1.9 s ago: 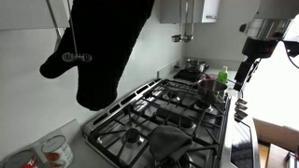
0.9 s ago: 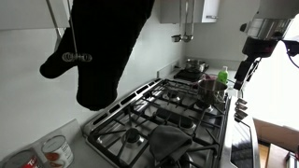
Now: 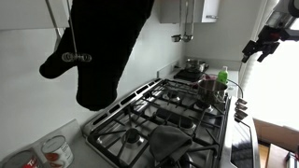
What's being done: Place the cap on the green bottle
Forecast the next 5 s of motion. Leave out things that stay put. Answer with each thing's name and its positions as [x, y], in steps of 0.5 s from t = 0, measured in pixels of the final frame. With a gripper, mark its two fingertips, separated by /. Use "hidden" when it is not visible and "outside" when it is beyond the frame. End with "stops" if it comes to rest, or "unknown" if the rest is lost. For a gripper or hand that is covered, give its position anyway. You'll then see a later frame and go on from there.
gripper: [258, 62]/[243, 63] [257, 62]/[243, 63] [257, 64]/[241, 63] [256, 64]/[240, 62] [256, 64]/[240, 62] [258, 68]/[243, 67] [255, 76]/[241, 75] [254, 75]/[240, 74] [249, 78]/[236, 77] [244, 84]/[231, 83] [240, 86]/[228, 84]

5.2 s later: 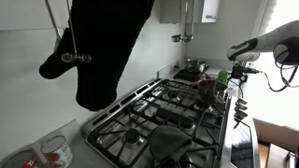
small translucent white cap: [232, 87] [232, 87] [233, 86] [234, 75] [233, 64] [231, 61] [230, 62] [229, 62] [229, 64] [227, 65] [226, 65]
gripper: [239, 87]/[228, 85] [237, 89]/[228, 87] [236, 88]/[231, 87] [236, 76]/[232, 76] [235, 63]/[231, 63] [233, 62]/[229, 62] [231, 62]/[227, 62] [231, 64]/[227, 64] [230, 65]/[227, 65] [229, 66]/[225, 66] [228, 66]/[224, 66]

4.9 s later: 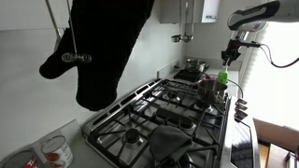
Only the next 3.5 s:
gripper: [228, 66]/[224, 66] [228, 66]/[224, 66] [228, 66]/[224, 66] [228, 67]/[224, 67] [227, 67]/[223, 67] [229, 67]/[222, 67] [232, 59]/[222, 59] [249, 41]/[236, 41]

